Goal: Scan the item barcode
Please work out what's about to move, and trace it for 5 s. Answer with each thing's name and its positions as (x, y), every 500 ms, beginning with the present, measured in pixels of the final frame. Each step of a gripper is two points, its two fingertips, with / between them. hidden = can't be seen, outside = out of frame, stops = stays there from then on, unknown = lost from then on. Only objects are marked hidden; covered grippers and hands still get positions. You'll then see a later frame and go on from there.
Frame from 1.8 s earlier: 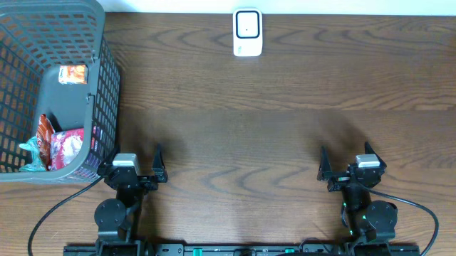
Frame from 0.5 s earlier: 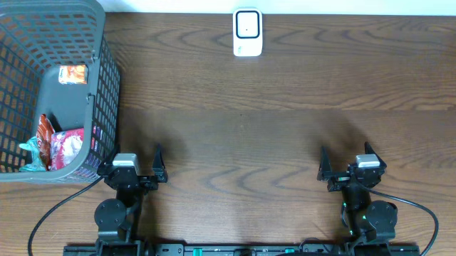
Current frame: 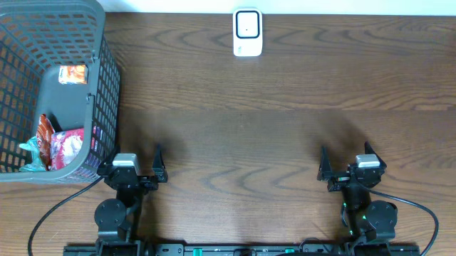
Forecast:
pink and purple pouch: (74, 148) (74, 148) (74, 148) (74, 148) (74, 148) (74, 148) (74, 148) (74, 148) (74, 148) (74, 149) (57, 115)
red-brown snack bar: (46, 140) (46, 140) (46, 140) (46, 140) (46, 140) (46, 140) (46, 140) hidden hidden hidden (60, 142)
robot's left gripper: (121, 145)/(158, 146) (120, 145)/(158, 146) (139, 141)/(175, 150) (137, 136)/(179, 163) (52, 23)/(108, 25) (1, 51)/(36, 24) (30, 101)/(50, 68) (46, 136)/(65, 106) (69, 153)/(83, 127) (79, 149)/(80, 148) (51, 109)/(52, 107)

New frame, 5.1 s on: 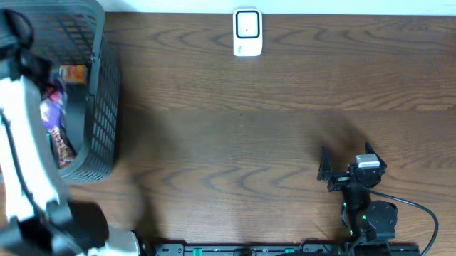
pink and purple pouch: (53, 107) (85, 26) (176, 63) (243, 98) (258, 106) stops
red-brown snack bar: (60, 142) (56, 140) (56, 140) (56, 140) (56, 140) (56, 140) (56, 140) (56, 140) (56, 140) (59, 140) (62, 119)
robot's left gripper: (30, 89)/(32, 86) outside (206, 44)/(209, 44) (248, 95)/(259, 97) (226, 62)/(259, 65) (4, 18)/outside (8, 106)/(40, 78) (36, 136)/(69, 119) (39, 143)/(70, 127) (57, 140)/(71, 132) (66, 116)/(67, 115)

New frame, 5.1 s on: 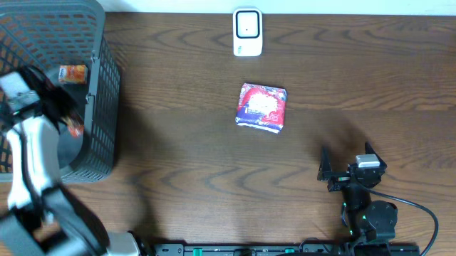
pink and purple pouch: (261, 107) (261, 107) (261, 107) (261, 107) (273, 107) (273, 107) (281, 107) (286, 107) stops
red-brown snack bar: (63, 114) (65, 43) (171, 55) (222, 105) (246, 112) (232, 103) (247, 102) (251, 103) (239, 107) stops
robot's left gripper: (52, 95)/(53, 94) (42, 26)/(43, 25) (188, 60)/(190, 60) (223, 96)/(224, 96) (254, 103)/(255, 103) (227, 95)/(228, 95) (248, 94)/(249, 94) (251, 100)/(252, 100) (233, 101)/(250, 100) (207, 43)/(229, 41) (107, 34)/(142, 22)

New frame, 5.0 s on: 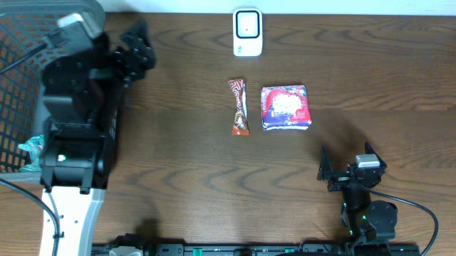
small orange packet: hidden (73, 74) (73, 74) (73, 74) hidden hidden hidden hidden (179, 61) (217, 96) (229, 110)
robot's left gripper: (107, 34)/(142, 22) (18, 46)/(50, 21) (5, 67)/(35, 43) (37, 67)/(59, 47) (59, 79)/(71, 60) (70, 74)/(71, 72) (40, 51)/(42, 48) (54, 17)/(57, 14) (197, 56)/(201, 56) (207, 87)/(223, 88) (157, 21)/(180, 20)

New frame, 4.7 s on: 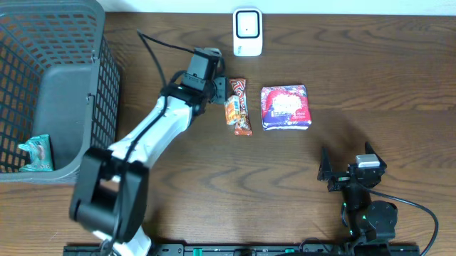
small orange packet: (232, 110) (227, 111) (219, 112) (212, 113) (212, 113) (212, 113) (212, 113) (212, 113) (212, 113) (212, 113) (219, 113)
teal packet: (37, 153) hidden hidden hidden hidden hidden hidden (163, 30) (191, 75) (190, 105) (198, 111)
robot's left gripper: (206, 80)/(224, 82) (71, 18)/(97, 9) outside/(25, 81) (29, 131)/(50, 122) (28, 154)/(48, 145) (42, 151)/(44, 150) (16, 56)/(20, 54) (135, 20)/(138, 18) (199, 73)/(202, 73) (188, 98)/(191, 98) (199, 106)/(202, 106)

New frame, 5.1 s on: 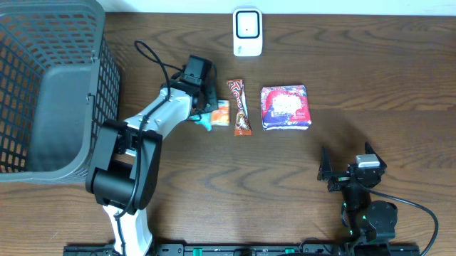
red-brown snack bar: (240, 107) (248, 107) stops
small orange packet: (220, 112) (235, 114) stops
robot's left gripper: (206, 103)/(209, 103) (216, 101)/(219, 100) (193, 101)/(219, 96) (173, 77)/(210, 71) (148, 114)/(188, 107) (138, 123)/(179, 117) stops
robot's right gripper: (323, 147)/(363, 143) (323, 147)/(363, 143) (323, 147)/(363, 143) (323, 147)/(363, 143) (323, 147)/(363, 143) (323, 147)/(363, 143) (296, 161)/(326, 143) (305, 155)/(335, 133) (301, 98)/(335, 91) (310, 93)/(340, 95) (299, 106)/(310, 108)

